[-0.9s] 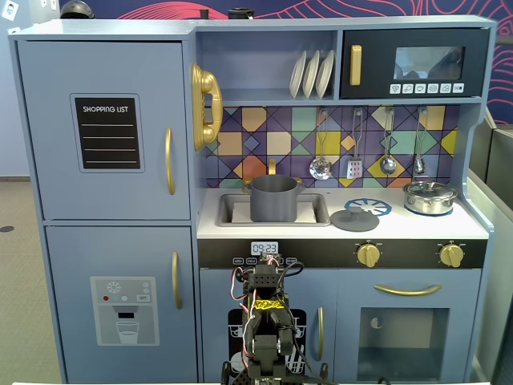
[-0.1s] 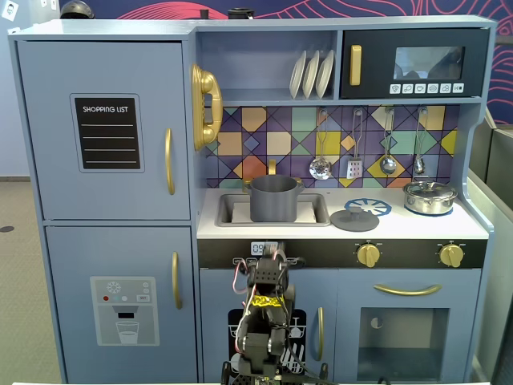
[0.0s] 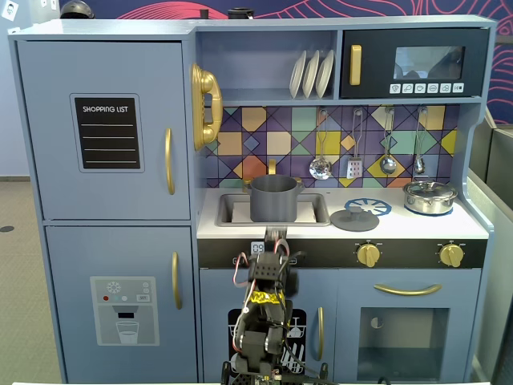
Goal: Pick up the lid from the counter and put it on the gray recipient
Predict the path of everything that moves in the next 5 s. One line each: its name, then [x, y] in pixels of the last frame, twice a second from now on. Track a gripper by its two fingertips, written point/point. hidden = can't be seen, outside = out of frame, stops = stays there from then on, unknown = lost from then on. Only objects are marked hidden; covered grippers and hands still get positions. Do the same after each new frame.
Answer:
gray pot lid: [354, 220] [354, 220] [354, 220] [354, 220] [355, 220] [354, 215] [342, 197] [331, 179] [306, 169] [277, 174] [275, 180]
black robot gripper: [275, 281]/[283, 281] [302, 231]/[316, 229] [331, 211]/[353, 206] [342, 218]/[362, 216] [348, 215]/[365, 214] [351, 210]/[360, 208] [338, 191]/[348, 190] [326, 173]/[335, 172] [301, 163]/[310, 162] [273, 167]/[281, 167] [269, 172]/[279, 172]

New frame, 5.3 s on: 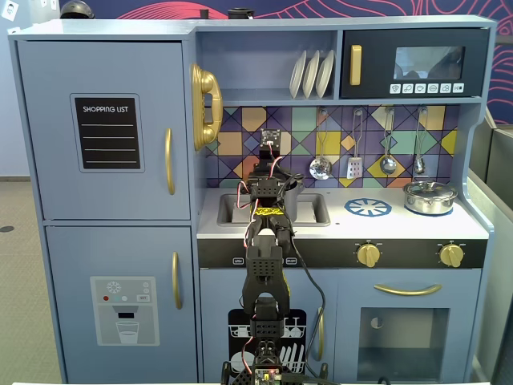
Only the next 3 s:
black robot gripper: [269, 173]/[280, 173] [267, 180]/[279, 180] [265, 187]/[278, 187] [263, 194]/[277, 194] [265, 229]/[276, 229] [266, 265]/[275, 265] [268, 300]/[274, 300]

